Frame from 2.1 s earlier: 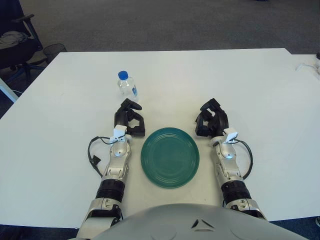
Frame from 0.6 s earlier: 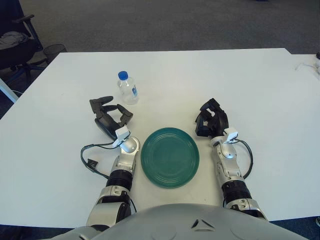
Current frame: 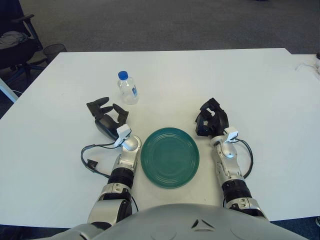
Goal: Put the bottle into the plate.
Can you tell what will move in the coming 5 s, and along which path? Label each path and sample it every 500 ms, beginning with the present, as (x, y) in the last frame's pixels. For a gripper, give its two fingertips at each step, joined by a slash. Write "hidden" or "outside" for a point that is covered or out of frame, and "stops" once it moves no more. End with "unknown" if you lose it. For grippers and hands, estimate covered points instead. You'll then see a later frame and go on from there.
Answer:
left gripper: (113, 104)/(109, 98) (127, 101)/(119, 97) (141, 101)/(115, 89) (140, 100)/(105, 87) (133, 98)/(94, 90) (126, 96)/(85, 92) (125, 95)/(88, 91) (128, 94)/(93, 89) (129, 94)/(95, 88) (131, 94)/(99, 86) (133, 95)/(102, 84)

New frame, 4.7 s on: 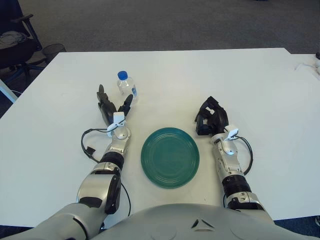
clear plastic bottle with blue cap: (127, 89) (127, 89) (127, 89) (128, 89) (132, 87) stops
left gripper: (132, 94)/(101, 85) (133, 95)/(103, 83) (137, 95)/(109, 83) (142, 95)/(116, 82) (148, 93)/(122, 80) (149, 91)/(125, 80) (148, 89)/(124, 79) (147, 86)/(123, 78) (146, 84)/(123, 76) stops

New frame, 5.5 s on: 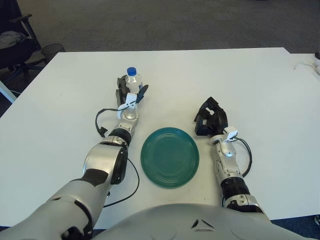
clear plastic bottle with blue cap: (134, 86) (138, 86) (141, 87) (141, 87) (142, 86) (143, 84) (145, 83) (147, 78) (151, 80) (162, 106) (165, 115)
left gripper: (148, 85)/(127, 76) (151, 89)/(134, 79) (152, 90)/(136, 79) (152, 91)/(137, 79) (152, 89)/(138, 78) (152, 87)/(139, 77) (151, 85)/(141, 76) (154, 85)/(147, 69) (157, 92)/(157, 70) (164, 118)/(173, 99) (163, 124)/(175, 110)

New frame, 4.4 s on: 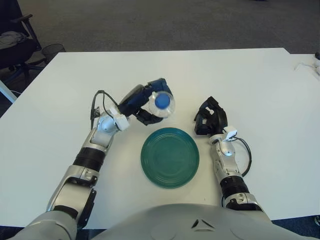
clear plastic bottle with blue cap: (162, 104) (165, 114) (168, 123) (169, 128) (166, 136) (164, 145) (163, 150) (163, 151) (163, 152) (166, 153) (170, 154)
left gripper: (165, 116)/(172, 97) (163, 123)/(175, 108) (162, 129)/(177, 119) (161, 132)/(178, 125) (159, 138)/(178, 132) (155, 148)/(178, 140) (154, 153)/(176, 146) (154, 154)/(176, 148) (154, 155)/(177, 148) (157, 153)/(180, 149) (162, 152)/(185, 149)

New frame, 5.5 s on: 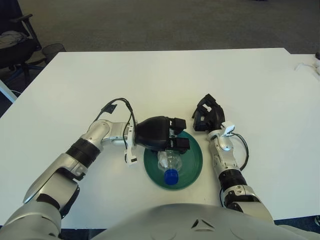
clear plastic bottle with blue cap: (170, 155) (169, 154) (171, 151) (176, 149) (178, 152) (169, 157) (165, 157) stops
left gripper: (160, 152)/(183, 152) (160, 152)/(182, 153) (160, 150)/(185, 149) (164, 149)/(191, 143) (168, 151)/(200, 135) (166, 151)/(203, 129) (167, 135)/(198, 114) (171, 97)/(183, 84) (151, 93)/(155, 81) (135, 91)/(135, 83) (134, 97)/(139, 92)

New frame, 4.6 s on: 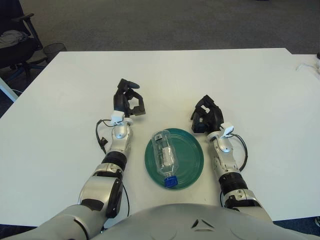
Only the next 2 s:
left gripper: (135, 93)/(139, 87) (133, 99)/(139, 93) (132, 102)/(139, 97) stops

